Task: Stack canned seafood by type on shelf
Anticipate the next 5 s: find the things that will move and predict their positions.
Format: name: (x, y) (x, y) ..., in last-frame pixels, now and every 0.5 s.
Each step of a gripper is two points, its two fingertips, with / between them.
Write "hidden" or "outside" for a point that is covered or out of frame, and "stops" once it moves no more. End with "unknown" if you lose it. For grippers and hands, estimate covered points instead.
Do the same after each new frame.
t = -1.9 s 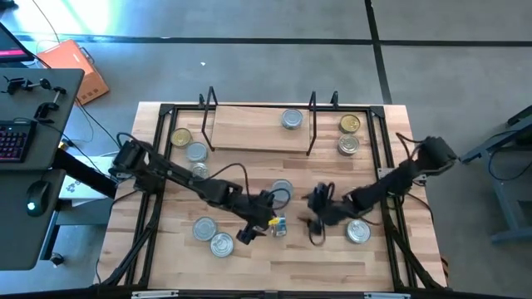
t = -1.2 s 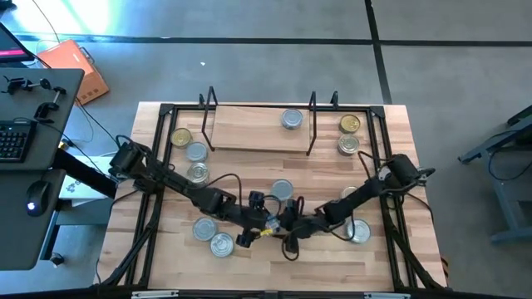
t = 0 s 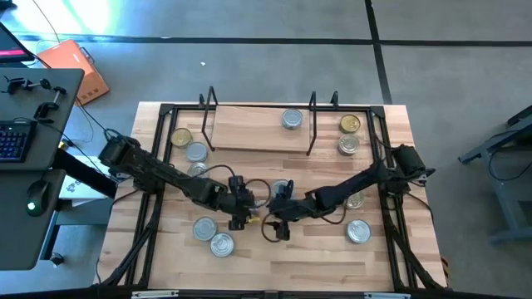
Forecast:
blue-labelled can: (256, 213) (253, 206) (255, 205) (255, 202) (254, 199) (250, 199) (244, 200) (240, 203) (236, 207) stops
robot's left gripper: (250, 194)/(250, 212) (249, 195)/(248, 201) (250, 203)/(246, 216) (253, 194)/(250, 208) (256, 185)/(252, 198) (253, 190)/(251, 198) (251, 191)/(249, 199) (241, 193)/(239, 201) (239, 200)/(237, 208) (240, 194)/(238, 205) (246, 182)/(246, 198)
robot's right gripper: (266, 223)/(267, 208) (276, 229)/(278, 213) (276, 227)/(279, 211) (276, 227)/(278, 212) (276, 228)/(278, 212) (275, 228)/(278, 212) (276, 228)/(278, 212) (276, 228)/(278, 212) (276, 228)/(278, 212) (275, 228)/(277, 212) (288, 217)/(292, 201)

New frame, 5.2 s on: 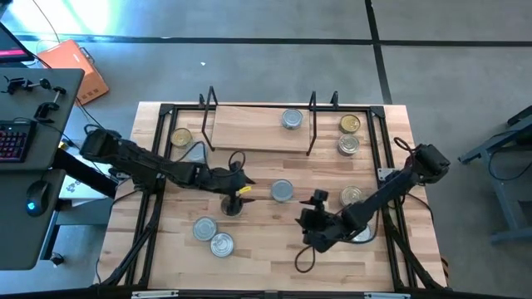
green-labelled can: (282, 190) (282, 193) (282, 196) (280, 200) (277, 204) (284, 197) (296, 182) (297, 175) (298, 173) (301, 167) (296, 172)
robot's left gripper: (256, 184)/(255, 200) (275, 178)/(276, 192) (277, 190)/(277, 200) (277, 199)/(277, 200) (276, 195)/(276, 195) (271, 193)/(271, 193) (273, 193)/(273, 193) (278, 188)/(278, 188) stops
robot's right gripper: (295, 218)/(300, 203) (292, 210)/(297, 197) (290, 218)/(294, 203) (287, 216)/(291, 202) (284, 217)/(288, 203) (283, 221)/(284, 205) (287, 210)/(290, 195) (299, 196)/(306, 183) (292, 180)/(303, 172) (294, 181)/(304, 172) (303, 209)/(309, 196)

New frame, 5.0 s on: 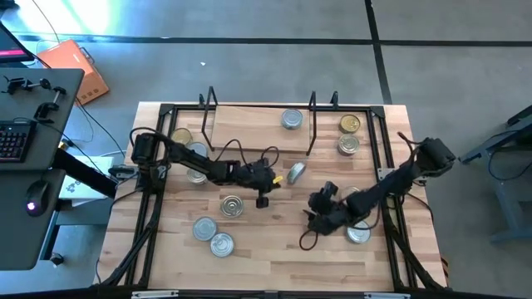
green-labelled can: (296, 173) (294, 175) (292, 179) (289, 185) (286, 191) stops
robot's left gripper: (280, 185)/(280, 185) (279, 174)/(279, 174) (286, 176)/(286, 176) (283, 193)/(283, 193) (272, 187)/(272, 187) (273, 182)/(273, 182) (280, 184)/(280, 184) (280, 184)/(280, 184) (282, 183)/(282, 183) (278, 181)/(278, 181) (281, 185)/(281, 185)
robot's right gripper: (303, 209)/(309, 196) (298, 194)/(306, 182) (292, 178)/(299, 170) (286, 190)/(293, 182) (286, 188)/(292, 180) (293, 213)/(295, 202) (292, 218)/(294, 207) (292, 222)/(292, 211) stops

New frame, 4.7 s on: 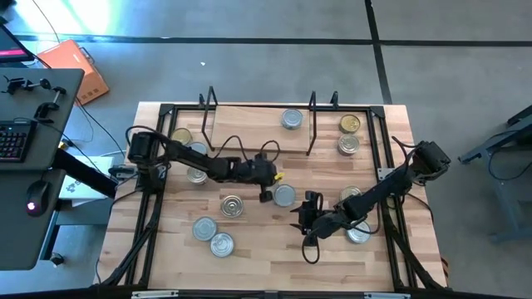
robot's left gripper: (281, 179)/(281, 179) (281, 185)/(281, 185) (280, 185)/(280, 185) (280, 185)/(280, 185) (277, 186)/(277, 186) (276, 186)/(276, 186) (277, 187)/(277, 187) (273, 179)/(273, 179) (280, 194)/(279, 200) (277, 184)/(275, 201) (277, 188)/(275, 198)
robot's right gripper: (290, 224)/(291, 212) (290, 223)/(291, 212) (292, 210)/(292, 198) (292, 208)/(290, 194) (288, 206)/(286, 192) (284, 206)/(283, 191) (279, 201)/(280, 192) (282, 204)/(283, 197) (289, 200)/(291, 193) stops

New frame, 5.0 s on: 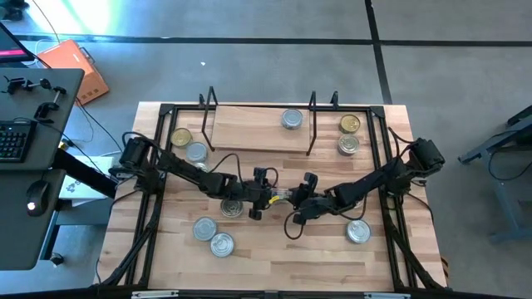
green-labelled can: (282, 194) (281, 199) (279, 175) (276, 152) (283, 114) (288, 112) (293, 115) stops
robot's left gripper: (277, 188)/(275, 198) (277, 192)/(276, 199) (276, 193)/(275, 200) (249, 175)/(253, 192) (242, 179)/(248, 195) (241, 180)/(248, 197) stops
robot's right gripper: (286, 198)/(288, 191) (280, 204)/(282, 191) (281, 200)/(281, 193) (276, 165)/(278, 158) (282, 119)/(284, 113) (288, 118)/(289, 112) (287, 119)/(290, 112) (288, 123)/(291, 112) (275, 160)/(275, 150) (309, 204)/(308, 197) (349, 227)/(350, 223)

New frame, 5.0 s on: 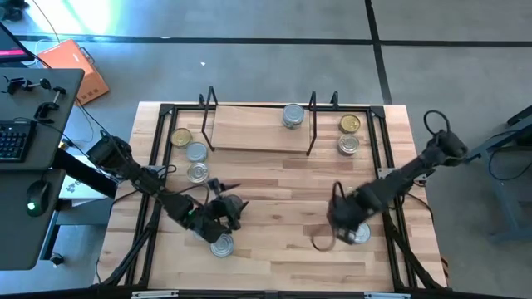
silver pull-tab can: (358, 231) hidden hidden (304, 207) stops
plain grey-lidded can: (197, 152) (197, 152) (197, 152) (197, 152) (197, 152) (197, 152) (197, 152) (197, 152) (198, 152) (206, 159) (218, 171)
shiny ridged silver can: (198, 173) (198, 173) (198, 173) (198, 173) (198, 173) (198, 173) (198, 173) (198, 173) (198, 173) (199, 180) (202, 190)
robot's left gripper: (241, 184)/(249, 200) (246, 183)/(253, 200) (250, 185)/(257, 202) (251, 190)/(256, 208) (237, 179)/(244, 197) (206, 162)/(218, 173) (194, 163)/(208, 169) (184, 158)/(194, 162) (193, 155)/(194, 155) (197, 160)/(197, 160) (207, 179)/(207, 179)
robot's right gripper: (349, 227)/(350, 223) (352, 240)/(353, 238) (314, 234)/(315, 232) (295, 209)/(295, 208) (290, 201)/(290, 199) (285, 197)/(285, 194) (297, 202)/(298, 198) (313, 201)/(314, 197) stops

